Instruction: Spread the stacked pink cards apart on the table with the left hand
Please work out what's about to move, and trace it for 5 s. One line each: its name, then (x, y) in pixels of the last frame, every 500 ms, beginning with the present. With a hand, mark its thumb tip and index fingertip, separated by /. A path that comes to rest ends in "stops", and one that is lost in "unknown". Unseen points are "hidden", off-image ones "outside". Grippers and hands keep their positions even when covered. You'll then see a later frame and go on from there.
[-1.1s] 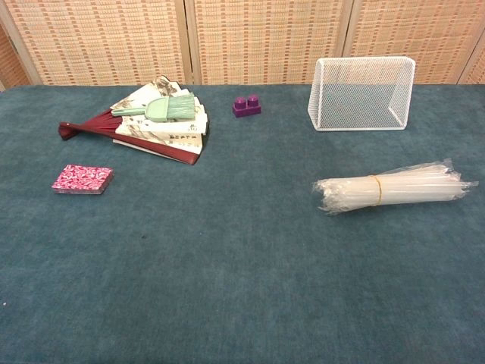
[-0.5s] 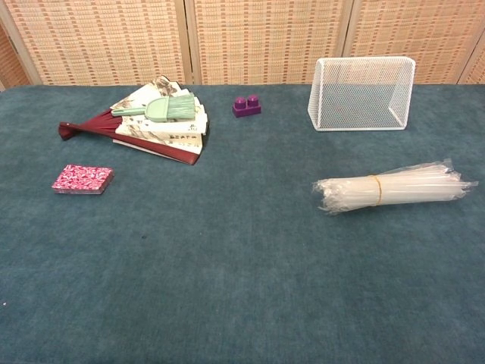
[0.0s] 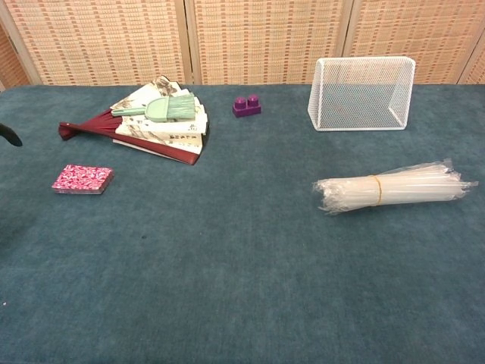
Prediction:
pink patterned card: (83, 177) (83, 177) (83, 177) (83, 177) (83, 178) (83, 179) (85, 175) (67, 167) (12, 179) (3, 193) (4, 196)
left robot hand: (0, 186)/(20, 145) (47, 181)/(70, 144) (79, 189)/(95, 156) (87, 194)/(99, 163) (84, 195)/(94, 166) (82, 196)/(90, 168) (86, 192)/(93, 164) (64, 183)/(74, 154) (11, 197)/(12, 165) (0, 206)/(6, 163) (40, 197)/(52, 155)

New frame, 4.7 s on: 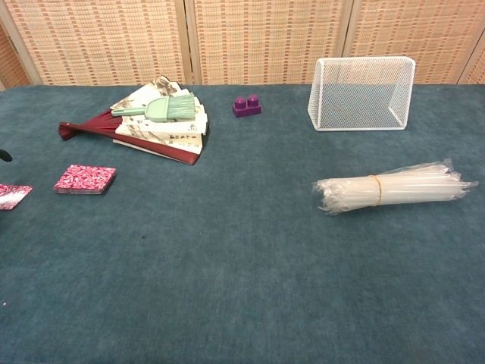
pink patterned card: (86, 177) (86, 177) (86, 177) (86, 177) (86, 178) (86, 177) (34, 185) (4, 190) hidden (1, 227) (1, 227)
left robot hand: (0, 206)/(11, 160) (66, 191)/(79, 152) (81, 193)/(94, 157) (87, 195)/(98, 162) (88, 195)/(99, 167) (89, 193)/(99, 167) (33, 202)/(45, 173) (0, 208)/(12, 177) outside outside outside

